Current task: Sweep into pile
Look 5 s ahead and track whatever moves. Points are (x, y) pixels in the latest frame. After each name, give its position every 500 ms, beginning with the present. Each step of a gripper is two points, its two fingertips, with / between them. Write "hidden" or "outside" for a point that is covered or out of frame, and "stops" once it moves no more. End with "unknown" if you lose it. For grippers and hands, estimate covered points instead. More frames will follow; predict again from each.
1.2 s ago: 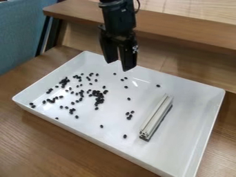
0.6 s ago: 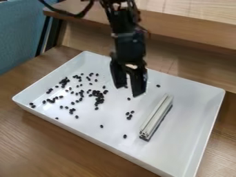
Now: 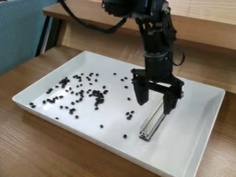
silver aluminum bar: (156, 117) (156, 117) (156, 117) (153, 116) (139, 113) (115, 105) (96, 97) (77, 91) (66, 89) (67, 89) (68, 89)
black beans: (84, 95) (84, 95) (84, 95) (84, 95) (84, 95) (81, 94) (77, 93) (70, 91) (65, 90) stops
black robot gripper: (143, 104)/(167, 114) (140, 108)/(165, 117) (139, 112)/(163, 122) (145, 116)/(160, 123) (134, 111)/(145, 117) (110, 103)/(120, 109) (91, 95)/(101, 102) (72, 89)/(82, 95) (60, 86)/(72, 92) (61, 84)/(78, 92) (71, 73)/(89, 80)

